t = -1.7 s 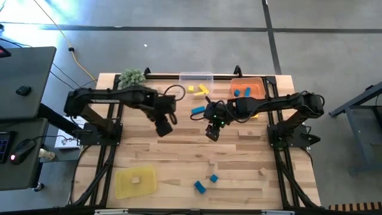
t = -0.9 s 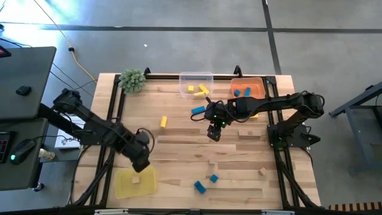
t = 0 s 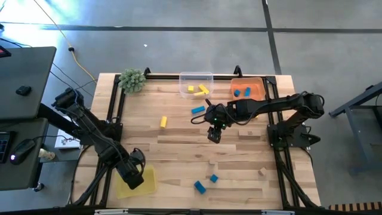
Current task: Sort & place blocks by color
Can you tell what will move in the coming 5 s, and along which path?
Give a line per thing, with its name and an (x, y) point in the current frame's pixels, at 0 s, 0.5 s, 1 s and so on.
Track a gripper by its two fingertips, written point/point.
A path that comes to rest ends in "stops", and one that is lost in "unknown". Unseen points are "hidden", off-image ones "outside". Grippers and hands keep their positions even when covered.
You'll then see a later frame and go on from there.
robot's left gripper: (134, 174)/(135, 176) (133, 175)/(134, 177) (132, 175)/(134, 179) (130, 187)/(132, 191) (140, 182)/(142, 186) (133, 178)/(135, 183) (134, 180)/(136, 185) (145, 171)/(146, 175) (155, 154)/(156, 158) (160, 141)/(162, 145) (161, 138)/(163, 142)
robot's right gripper: (208, 132)/(211, 125) (208, 133)/(211, 126) (210, 142)/(213, 135) (215, 153)/(217, 146) (216, 155)/(219, 148) (216, 155)/(219, 148) (217, 156)/(220, 149) (219, 165)/(223, 158) (213, 169)/(218, 162) (212, 177)/(217, 171) (211, 178)/(216, 173)

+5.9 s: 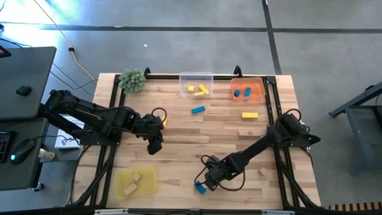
robot's left gripper: (162, 136)/(163, 140) (163, 131)/(164, 136) (164, 121)/(165, 126) (163, 115)/(165, 120) (162, 111)/(164, 115) (161, 106)/(163, 110) (162, 101)/(164, 105) (162, 101)/(165, 104) (162, 101)/(165, 104) (162, 101)/(165, 104) (161, 97)/(164, 100)
robot's right gripper: (213, 179)/(218, 174) (211, 175)/(214, 172) (204, 151)/(207, 149) (211, 125)/(213, 122) (220, 103)/(222, 99) (236, 94)/(238, 91) (241, 90)/(244, 88) (243, 88)/(246, 87) (244, 91)/(248, 89) (242, 84)/(248, 82) (238, 80)/(244, 78)

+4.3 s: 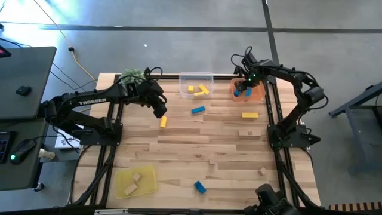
long wooden block: (249, 134) (249, 134) (249, 134) (249, 134) (249, 134) (249, 134) (249, 134) (250, 134) (250, 135) (250, 136) (231, 127)
robot's right gripper: (242, 89)/(248, 87) (242, 79)/(248, 77) (231, 89)/(237, 86) (238, 115)/(242, 110) (248, 125)/(252, 118) (252, 135)/(255, 127) (252, 138)/(255, 131) (252, 139)/(256, 132) (250, 138)/(254, 132) (251, 138)/(253, 135) (231, 132)/(233, 129)

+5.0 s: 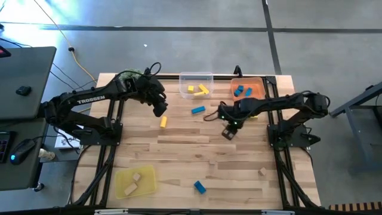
long wooden block: (231, 127) (208, 119) (204, 132) (199, 145) (194, 149) (189, 150) (186, 149) (184, 147) (183, 145) (174, 152) (160, 163)
robot's left gripper: (165, 101)/(167, 105) (171, 110)/(172, 114) (178, 121)/(178, 126) (181, 135)/(178, 140) (181, 141)/(178, 146) (181, 141)/(178, 147) (181, 141)/(178, 147) (183, 142)/(180, 148) (181, 145)/(180, 146) (174, 148)/(173, 149) (158, 163)/(158, 165)
robot's right gripper: (231, 132)/(233, 129) (207, 123)/(209, 120) (197, 128)/(198, 125) (198, 148)/(198, 146) (194, 157)/(192, 154) (189, 153)/(188, 151) (188, 153)/(187, 151) (186, 149)/(184, 146) (186, 148)/(185, 146) (186, 151)/(184, 146) (189, 151)/(187, 146)

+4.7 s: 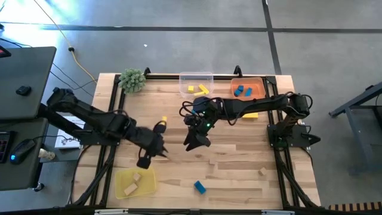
long wooden block: (168, 157) (154, 167) (141, 176) (139, 176) (139, 176) (138, 181) (137, 184) stops
robot's left gripper: (167, 154)/(167, 155) (152, 167)/(152, 168) (137, 174)/(137, 175) (136, 175)/(136, 176) (137, 176)/(138, 178) (135, 176)/(136, 181) (140, 169)/(141, 175) (148, 138)/(149, 144) (149, 112)/(151, 118) (151, 92)/(155, 97) (155, 88)/(158, 92)
robot's right gripper: (186, 150)/(185, 145) (191, 152)/(189, 147) (192, 151)/(190, 146) (192, 151)/(190, 146) (192, 151)/(190, 146) (192, 151)/(190, 146) (191, 149)/(189, 144) (186, 132)/(186, 125) (187, 112)/(189, 104) (192, 109)/(193, 101) (196, 112)/(196, 105)

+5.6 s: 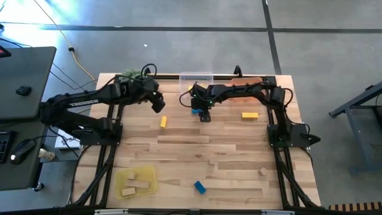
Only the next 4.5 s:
long blue block: (198, 110) (198, 109) (198, 107) (207, 106) (220, 99) (236, 84) (242, 83) (242, 87) (242, 89) (241, 91)
robot's right gripper: (199, 115)/(199, 107) (200, 115)/(200, 110) (200, 111)/(200, 109) (208, 110)/(209, 107) (222, 108)/(223, 105) (236, 91)/(238, 89) (245, 88)/(248, 87) (247, 91)/(250, 90) (245, 92)/(249, 90) (242, 91)/(248, 90)

